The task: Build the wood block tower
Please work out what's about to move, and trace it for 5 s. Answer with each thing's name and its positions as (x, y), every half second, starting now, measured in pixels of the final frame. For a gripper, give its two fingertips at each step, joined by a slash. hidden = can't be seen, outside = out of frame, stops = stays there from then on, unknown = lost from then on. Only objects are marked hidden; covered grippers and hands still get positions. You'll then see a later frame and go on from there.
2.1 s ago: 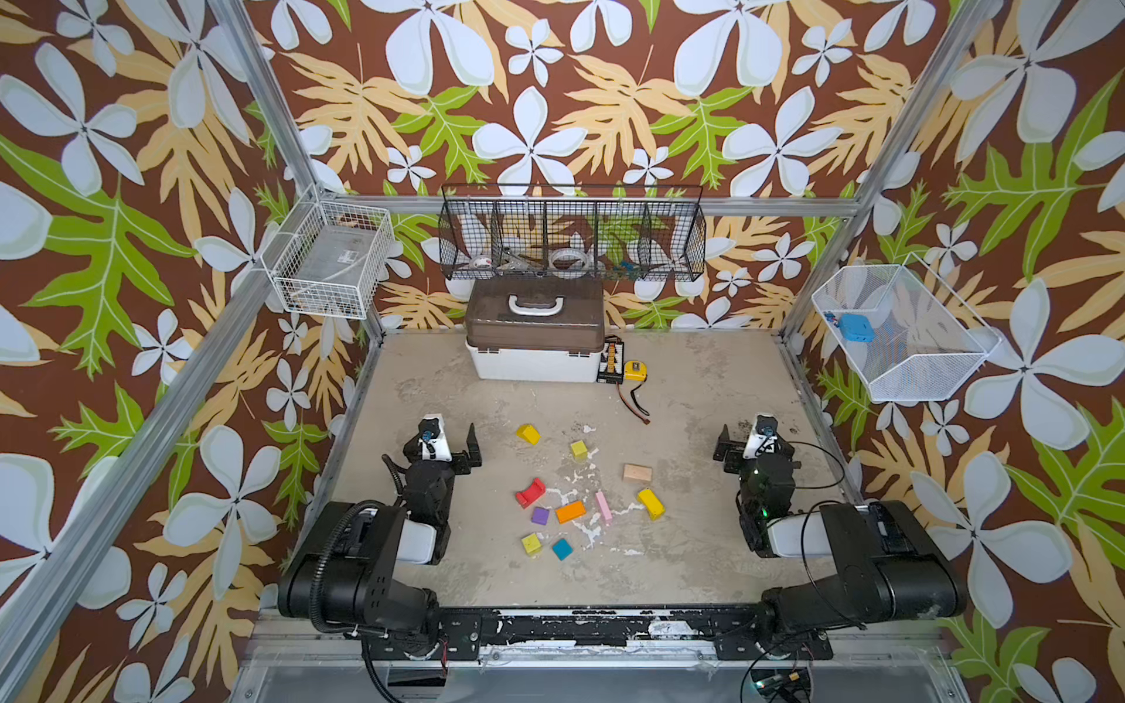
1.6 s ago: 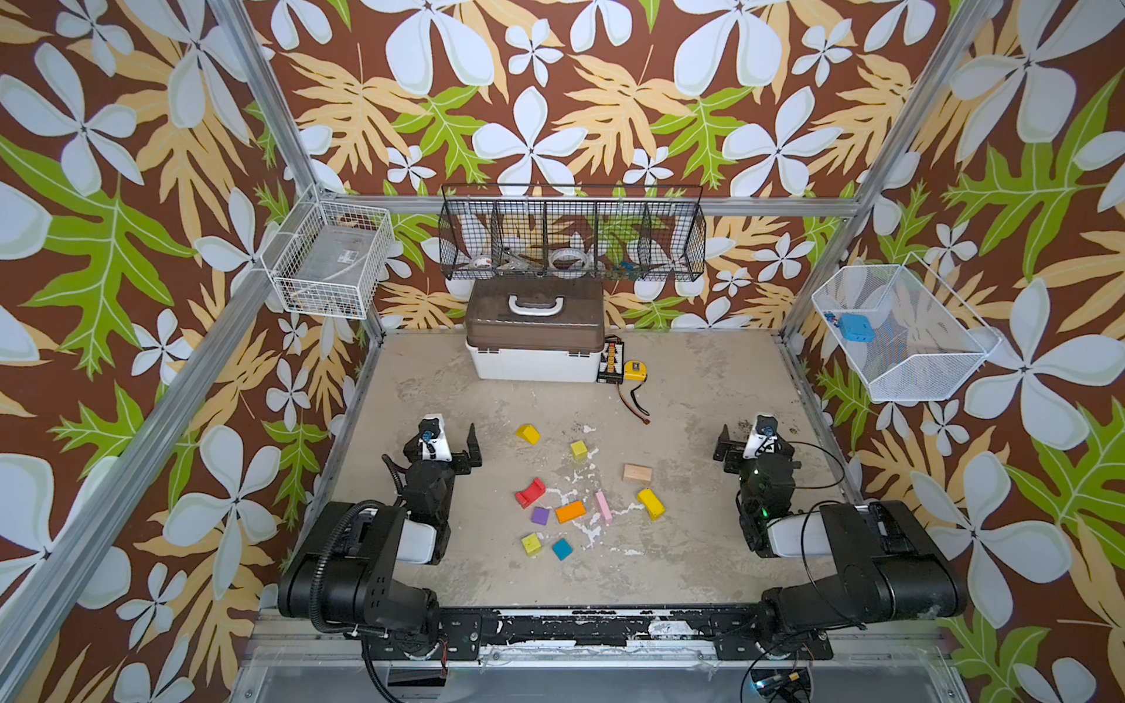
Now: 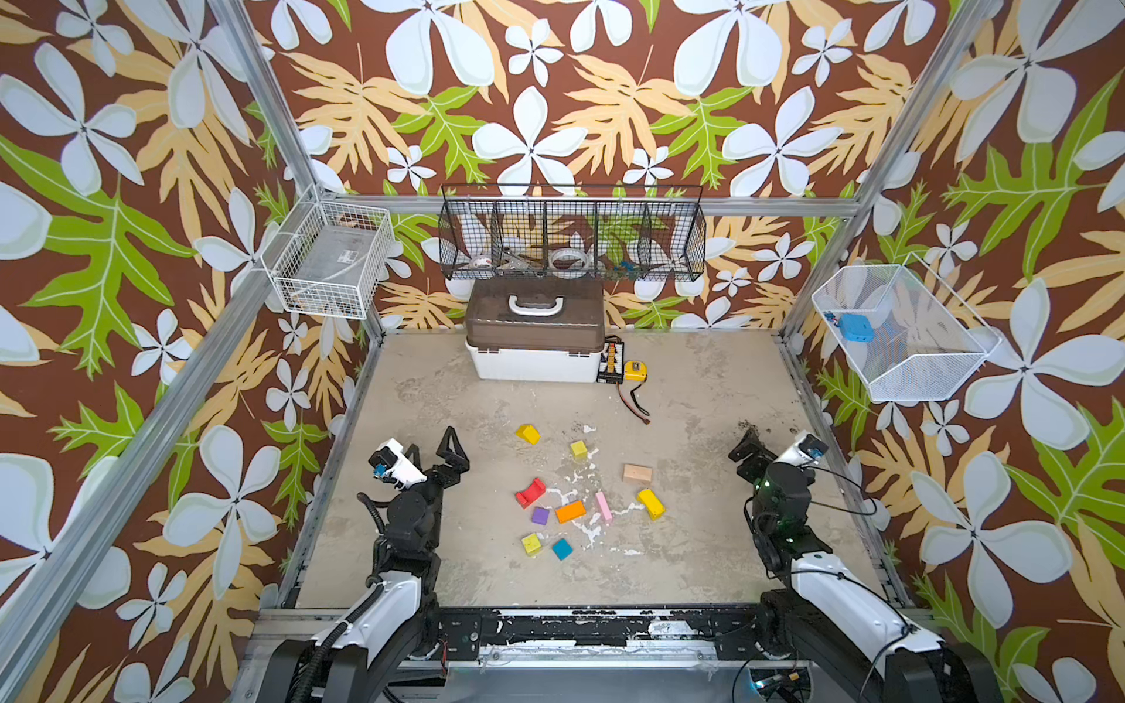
natural wood rectangular block: (636, 473) (636, 473) hidden hidden hidden hidden hidden hidden (615, 464) stops
robot's right gripper: (751, 431)/(790, 457) (636, 423)/(669, 422) (626, 450)/(659, 450) (617, 465)/(652, 466) (620, 467)/(650, 467) (617, 465)/(641, 465) (605, 459)/(629, 458) (600, 454)/(631, 452) (636, 468)/(679, 475) (656, 503)/(683, 510) (641, 507)/(666, 511)

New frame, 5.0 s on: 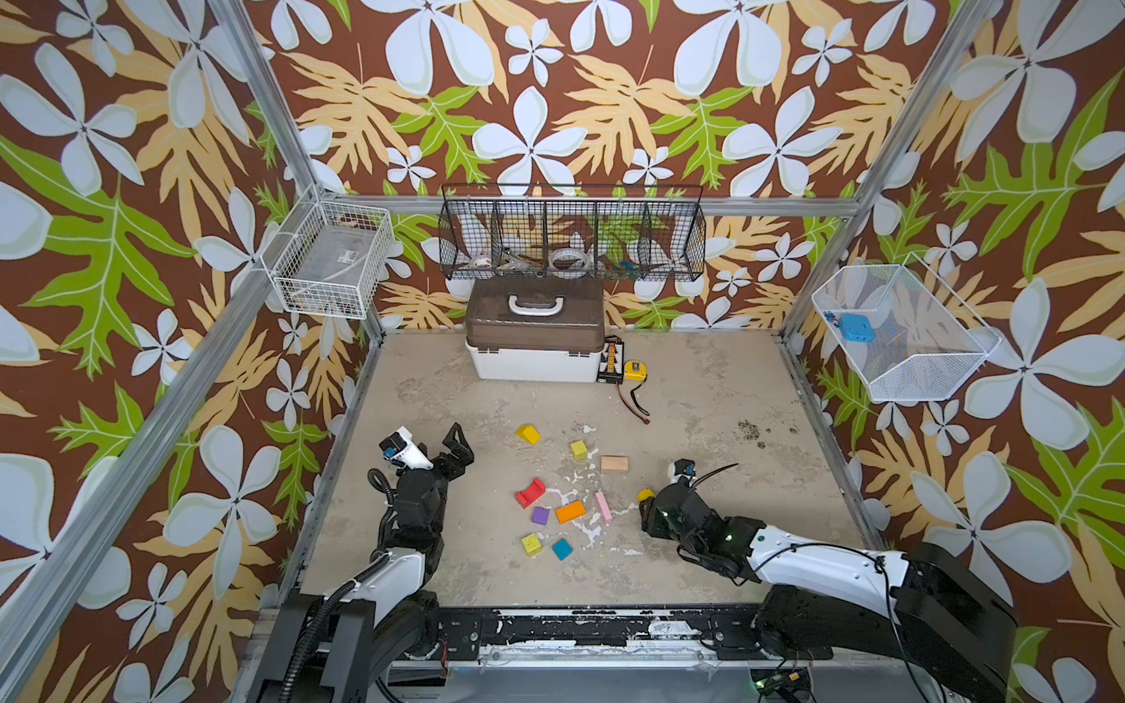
yellow rectangular block: (650, 503) (656, 499) (664, 496) (673, 492) (673, 486) hidden hidden hidden hidden hidden hidden
robot's left gripper: (423, 444)/(456, 425) (424, 443)/(458, 424) (423, 443)/(458, 423) (423, 443)/(458, 423) (423, 443)/(458, 423) (424, 443)/(458, 423) (428, 442)/(463, 424) (486, 444)/(517, 437) (540, 482)/(568, 476) (520, 479)/(551, 480) (519, 477)/(550, 479)
robot's right gripper: (641, 506)/(666, 510) (649, 507)/(674, 511) (657, 506)/(685, 511) (669, 508)/(692, 513) (687, 502)/(710, 510) (671, 491)/(709, 503) (657, 478)/(700, 487) (654, 483)/(689, 488) (659, 482)/(684, 485) (648, 455)/(673, 459) (621, 452)/(646, 453)

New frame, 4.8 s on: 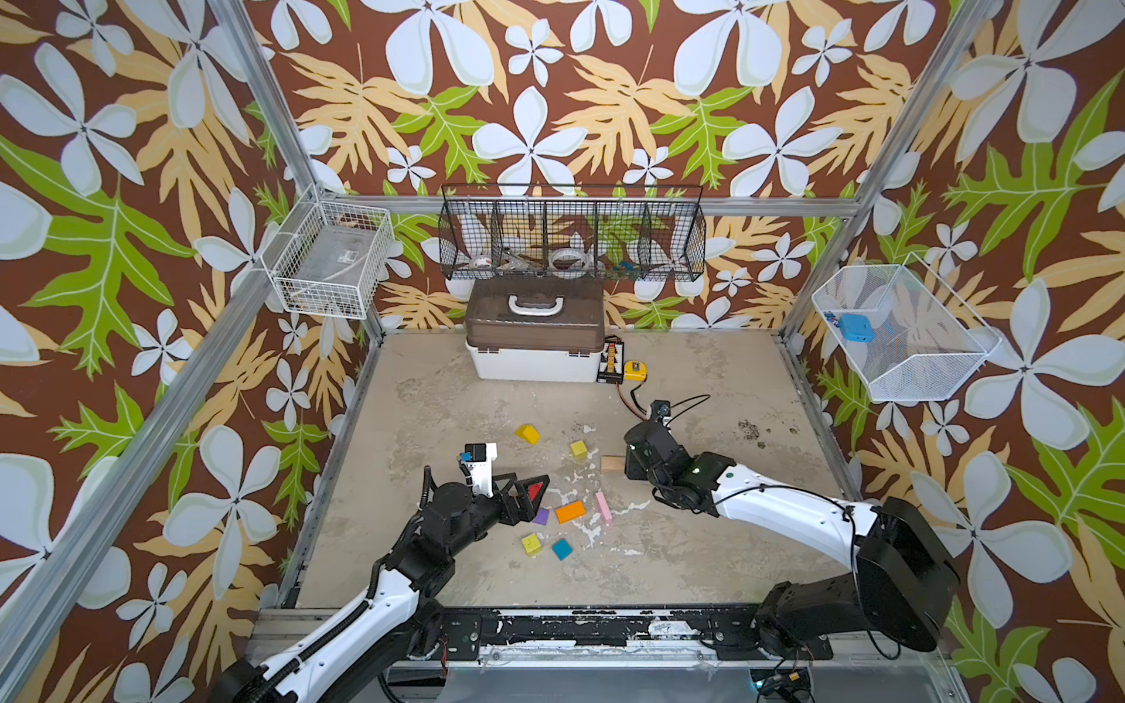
robot's right gripper: (630, 449)/(656, 451) (609, 454)/(635, 454) (603, 458)/(628, 457) stops

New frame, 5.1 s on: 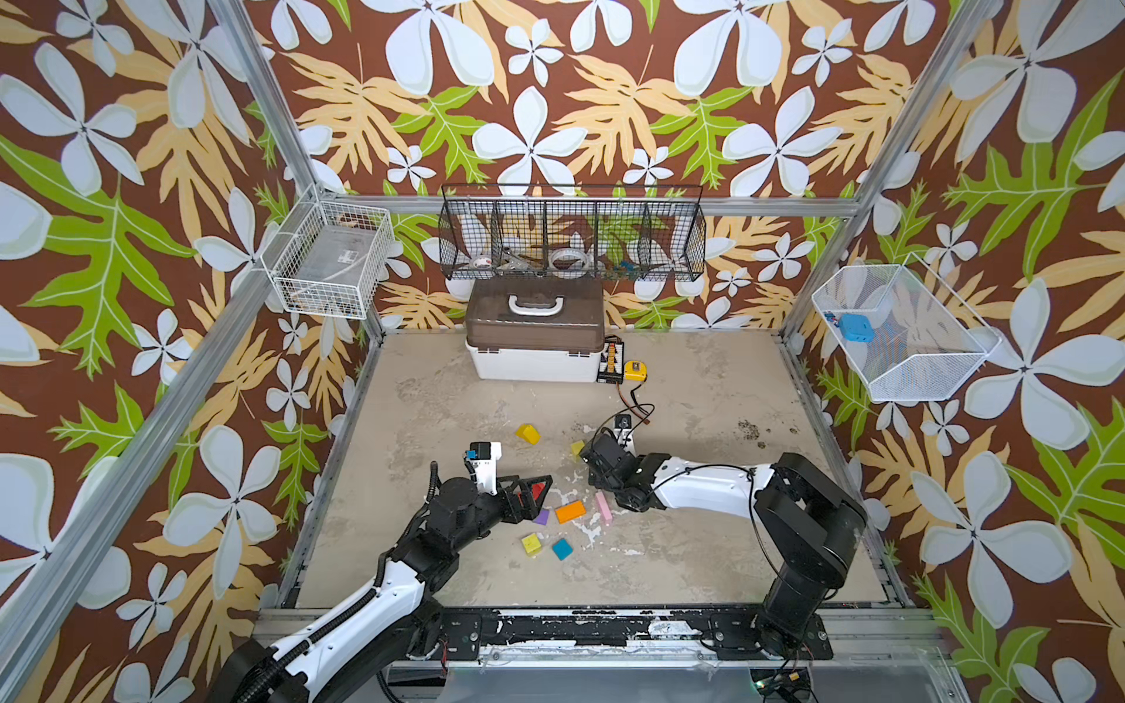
pink rectangular block: (603, 504) (603, 504) (603, 504) (603, 504) hidden (601, 525) (597, 528) (599, 529) (601, 527) (605, 521) (615, 509)
robot's left gripper: (520, 478)/(551, 479) (521, 481)/(551, 478) (484, 480)/(521, 473) (462, 482)/(501, 472) stops
robot's right gripper: (598, 462)/(633, 464) (592, 463)/(633, 461) (615, 502)/(653, 496) (586, 511)/(614, 501) (594, 511)/(603, 508) (599, 527)/(606, 524) (591, 538)/(602, 533) (590, 531)/(609, 524) (597, 539)/(629, 524) (605, 532)/(637, 520) (619, 522)/(653, 515)

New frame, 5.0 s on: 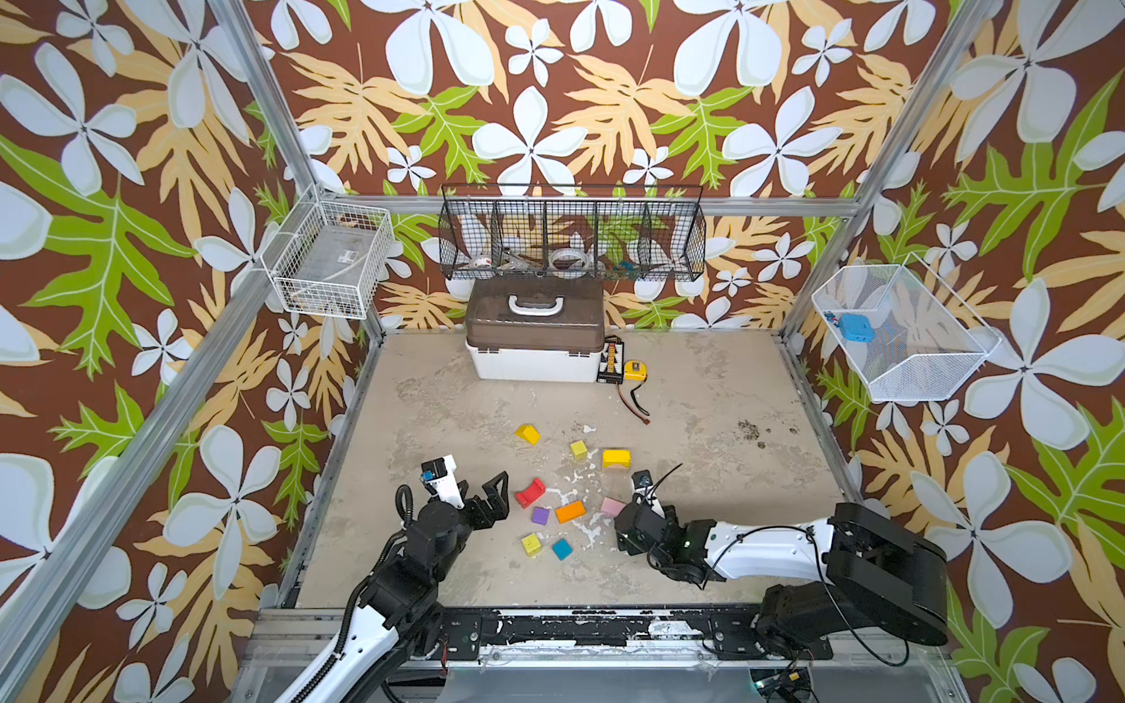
robot's left gripper: (468, 483)/(507, 476) (468, 483)/(507, 476) (468, 483)/(507, 476) (468, 483)/(507, 476) (469, 483)/(507, 476) (470, 483)/(508, 477) (500, 487)/(533, 493) stops
robot's right gripper: (620, 522)/(654, 514) (623, 517)/(658, 511) (604, 526)/(647, 515) (594, 512)/(629, 506) (599, 503)/(623, 499) (604, 488)/(630, 486) (618, 457)/(643, 459) (603, 450)/(629, 451) stops

